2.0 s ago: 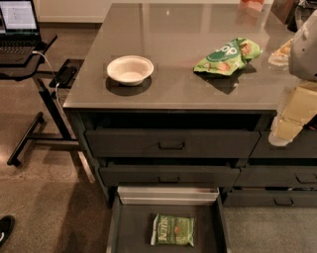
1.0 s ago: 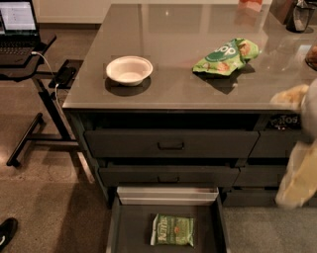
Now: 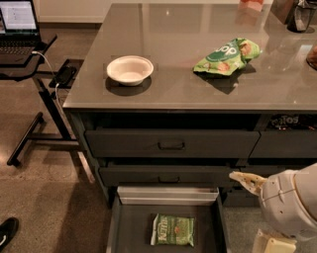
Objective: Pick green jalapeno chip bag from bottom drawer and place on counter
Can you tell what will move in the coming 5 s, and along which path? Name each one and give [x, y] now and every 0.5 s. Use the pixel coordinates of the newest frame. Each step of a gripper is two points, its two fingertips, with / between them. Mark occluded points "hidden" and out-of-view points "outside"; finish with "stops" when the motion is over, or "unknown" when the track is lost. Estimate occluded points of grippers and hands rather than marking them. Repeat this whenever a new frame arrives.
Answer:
robot gripper with beige fingers: [231, 175]/[251, 251] [227, 178]/[243, 251] [216, 186]/[221, 251] [213, 193]/[207, 251] [212, 192]/[201, 251] [210, 191]/[201, 251] [208, 187]/[201, 249] [204, 179]/[200, 234] [204, 177]/[199, 226] [201, 182]/[198, 230] [202, 199]/[197, 243]

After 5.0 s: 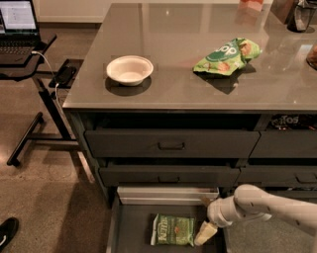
robot gripper with beige fingers: [202, 199]/[197, 243] [197, 209]/[195, 251] [196, 211]/[194, 251] [193, 211]/[189, 251] [191, 211]/[184, 251] [190, 210]/[181, 251] [189, 211]/[180, 251] [188, 214]/[180, 248] [184, 219]/[180, 242] [184, 221]/[180, 240] [183, 223]/[179, 238]

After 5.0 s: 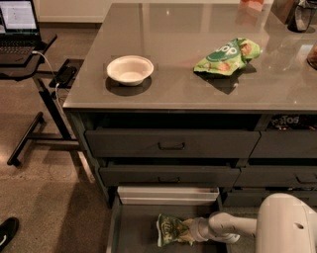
green jalapeno chip bag: [174, 230] [181, 235] [187, 231] [194, 224] [199, 209] [201, 206] [206, 206] [211, 191] [209, 165] [209, 158] [207, 135]
robot gripper with beige fingers: [183, 223]/[179, 238] [188, 226]/[186, 239] [195, 222]/[193, 234] [204, 213]/[202, 227] [210, 197]/[208, 210] [211, 194]/[210, 208] [217, 191]/[216, 208] [223, 174]/[223, 193] [223, 145]/[224, 167] [223, 139]/[223, 161] [220, 118]/[220, 138]

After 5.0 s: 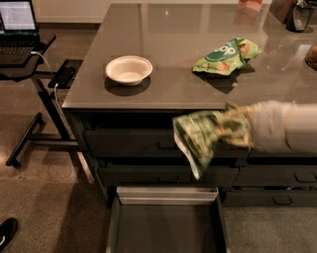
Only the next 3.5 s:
green jalapeno chip bag: [207, 135] [193, 95] [174, 63] [169, 49] [173, 43] [173, 43] [173, 43] [169, 60]
robot gripper with beige fingers: [220, 118]/[220, 138] [205, 79]/[205, 97] [184, 49]/[185, 66] [181, 38]/[180, 54] [185, 37]/[182, 51] [185, 37]/[182, 51] [185, 37]/[182, 51] [189, 31]/[177, 56]

